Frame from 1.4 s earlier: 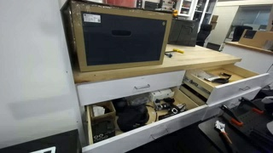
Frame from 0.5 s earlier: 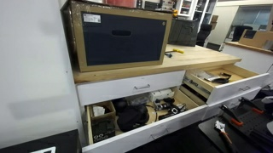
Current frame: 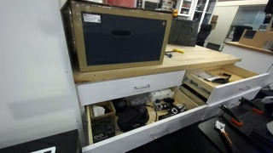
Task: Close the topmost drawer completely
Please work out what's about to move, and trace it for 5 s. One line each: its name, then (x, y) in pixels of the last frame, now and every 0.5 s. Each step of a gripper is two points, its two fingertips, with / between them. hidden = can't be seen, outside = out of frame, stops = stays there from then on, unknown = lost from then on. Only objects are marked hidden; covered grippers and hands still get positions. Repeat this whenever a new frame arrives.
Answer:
shallow white wooden drawer with metal handle: (227, 82) (227, 82) (227, 82) (227, 82) (227, 82) (227, 82) (227, 82) (226, 81) (222, 80) (215, 77) (209, 74)
gripper: (271, 28)/(265, 24) (259, 41)/(250, 40) (260, 51)/(251, 52) (260, 63)/(256, 64) (258, 75)/(258, 75) (252, 82)/(252, 82) (246, 85)/(246, 85) (240, 83)/(240, 83) (236, 82)/(236, 82) (224, 77)/(224, 77) (212, 73)/(212, 74)

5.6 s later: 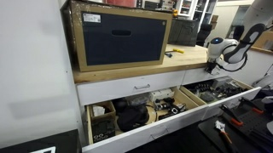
gripper: (209, 73)/(209, 73) (212, 75)/(212, 75) (212, 69)/(212, 69) (211, 68)/(211, 68) (201, 75)/(201, 75) (193, 80)/(193, 80) (193, 80)/(193, 80) (202, 77)/(202, 77) (220, 85)/(220, 86) (221, 93)/(221, 93) (216, 97)/(216, 97)

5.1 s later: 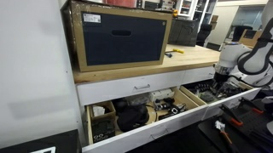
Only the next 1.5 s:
gripper: (214, 94)/(213, 95) (209, 80)/(209, 80) (212, 64)/(212, 64) (210, 56)/(210, 56)

